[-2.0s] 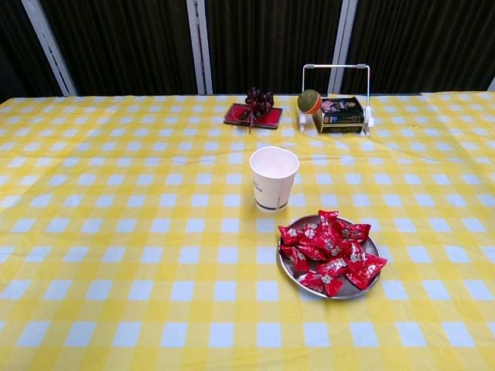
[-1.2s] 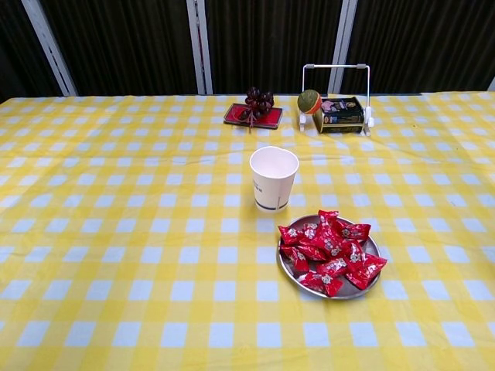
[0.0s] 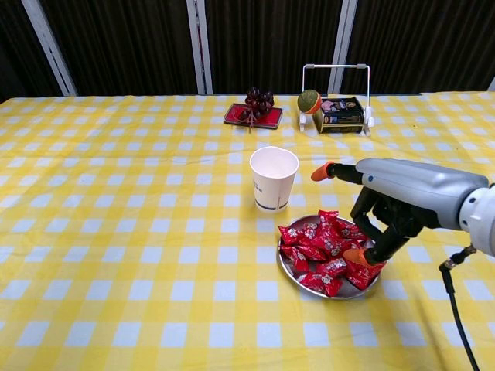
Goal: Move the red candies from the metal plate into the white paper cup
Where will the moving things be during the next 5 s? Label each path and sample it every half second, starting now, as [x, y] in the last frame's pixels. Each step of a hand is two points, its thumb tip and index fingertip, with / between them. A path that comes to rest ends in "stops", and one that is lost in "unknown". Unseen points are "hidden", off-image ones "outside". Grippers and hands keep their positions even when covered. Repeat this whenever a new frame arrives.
red wrapped candy: [311, 250] [311, 250] [311, 250] [310, 250] [305, 242] [302, 233] [293, 195] [266, 134] [265, 147] [258, 155] [258, 157]
red wrapped candy: [333, 267] [333, 267] [333, 267] [331, 267] [327, 260] [322, 243] [314, 204] [288, 144] [285, 155] [279, 164] [282, 169]
red wrapped candy: [328, 225] [328, 225] [328, 225] [334, 229] [334, 234] [329, 224] [322, 183] [295, 121] [289, 134] [282, 145] [280, 142]
red wrapped candy: [327, 243] [327, 243] [327, 243] [323, 243] [315, 246] stops
red wrapped candy: [292, 235] [292, 235] [292, 235] [292, 233] [290, 241] [288, 243] stops
red wrapped candy: [295, 257] [295, 257] [295, 257] [292, 254] [297, 263] [300, 266] stops
red wrapped candy: [320, 283] [320, 283] [320, 283] [315, 279] [328, 283] [336, 286] stops
robot hand with orange fingertips: [344, 254]/[312, 179] [337, 269]/[308, 199] [332, 277]/[306, 217] [332, 278]/[314, 226] [326, 258]/[319, 235] [319, 234]/[316, 227] [312, 195]/[309, 188] [285, 134]/[282, 128] [282, 147]/[279, 141] [275, 155]/[272, 150] [275, 155]/[269, 149]

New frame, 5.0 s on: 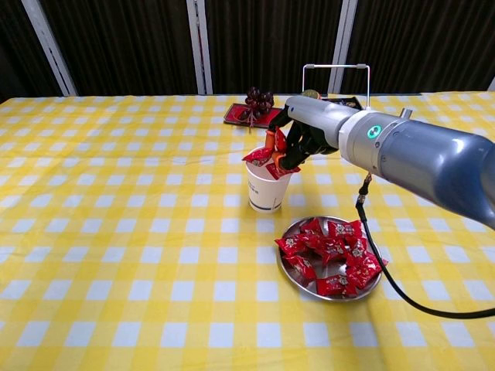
red wrapped candy: [282, 169] [275, 173] [268, 180] stops
red wrapped candy: [280, 142] [269, 145] hidden hidden hidden hidden hidden hidden hidden hidden hidden
red wrapped candy: [314, 242] [314, 242] [314, 242] [314, 242] [314, 242] [314, 242] [314, 242] [317, 243] [317, 228] [300, 161] [278, 156]
robot hand with orange fingertips: [275, 155]/[269, 149] [269, 151]/[259, 142] [270, 143]/[259, 133] [280, 156]/[266, 137] [289, 204]/[270, 168] [299, 237]/[286, 201] [309, 250]/[299, 222] [314, 254]/[309, 235] [312, 235]/[312, 222] [297, 167]/[298, 157] [276, 161]/[277, 153]

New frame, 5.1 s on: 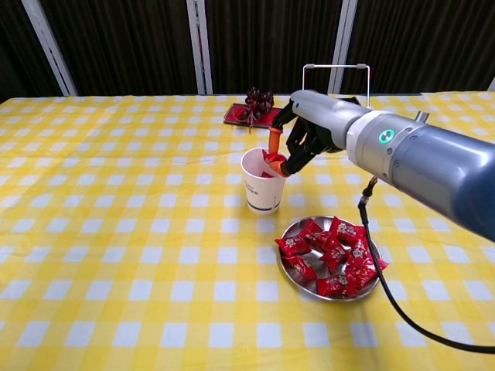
red wrapped candy: [274, 158] [268, 173] stops
red wrapped candy: [315, 234] [315, 234] [315, 234] [315, 234] [316, 235] [328, 238] [346, 240] [342, 227] [318, 176] [290, 159] [280, 163]
red wrapped candy: [333, 255] [333, 255] [333, 255] [333, 255] [333, 255] [334, 256] [332, 245] [322, 215] [297, 163] [273, 146] [264, 149]
red wrapped candy: [357, 253] [357, 253] [357, 253] [357, 253] [357, 253] [365, 262] [389, 287] [400, 301] stops
red wrapped candy: [367, 271] [367, 271] [367, 271] [367, 271] [367, 271] [374, 282] [390, 322] [393, 349] stops
red wrapped candy: [336, 286] [336, 286] [336, 286] [336, 286] [334, 284] [329, 278] [327, 280] stops
robot hand with orange fingertips: [271, 163]/[273, 155] [270, 157]/[261, 140] [313, 211]/[297, 178] [337, 249]/[320, 209] [334, 271]/[318, 231] [331, 268]/[324, 241] [325, 255]/[326, 241] [314, 225]/[316, 211] [289, 173]/[293, 160] [267, 155]/[270, 143] [258, 158]/[261, 147]

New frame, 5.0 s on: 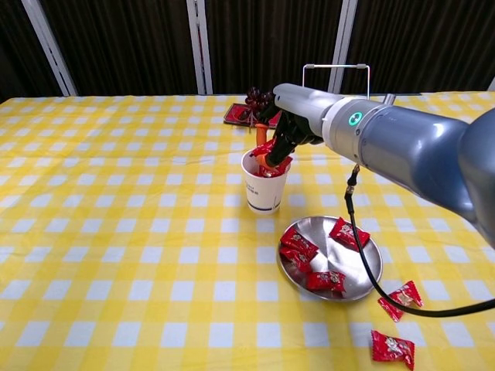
red wrapped candy: [280, 163] [270, 166] [271, 165] [272, 165] [268, 172] stops
red wrapped candy: [264, 149] [253, 154] [259, 166] [263, 170] stops
robot hand with orange fingertips: [258, 158]/[261, 147] [251, 154]/[250, 145] [256, 154]/[250, 136] [257, 152]/[249, 115] [261, 157]/[252, 110] [304, 179]/[281, 138] [387, 247]/[354, 208] [415, 288]/[385, 252] [424, 305]/[400, 273] [422, 314]/[411, 292] [415, 318]/[408, 298]

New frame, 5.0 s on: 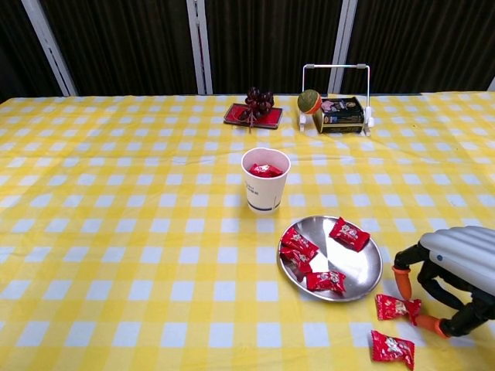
red wrapped candy: [398, 308] [391, 309] [390, 272] [393, 210] [329, 144] [282, 141] [263, 153] [262, 164] stops
robot hand with orange fingertips: [415, 318]/[408, 298] [407, 315]/[398, 301] [406, 275]/[397, 266] [408, 212]/[401, 204] [343, 145]/[337, 137] [293, 142]/[289, 134] [276, 153]/[272, 146] [283, 153]/[272, 142] [328, 180]/[306, 157] [402, 286]/[360, 246] [431, 353]/[379, 305]

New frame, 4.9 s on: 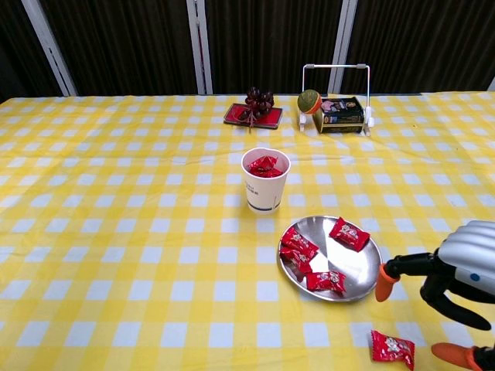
red wrapped candy: [262, 164] [262, 164] [262, 164] [262, 164] [262, 164] [262, 164] [262, 164] [262, 164] [262, 164] [260, 163] [254, 155]
red wrapped candy: [393, 349] [393, 349] [393, 349] [398, 353] [402, 352] [401, 320] [377, 164] [315, 147] [285, 149] [273, 156] [270, 156]
robot hand with orange fingertips: [432, 349]/[380, 301] [424, 369]/[375, 322] [415, 369]/[377, 329] [417, 369]/[388, 337] [414, 357]/[396, 341] [413, 325]/[395, 309] [385, 171]/[370, 156] [322, 152]/[312, 141] [291, 153]/[283, 143] [280, 162]/[270, 149] [282, 171]/[260, 143]

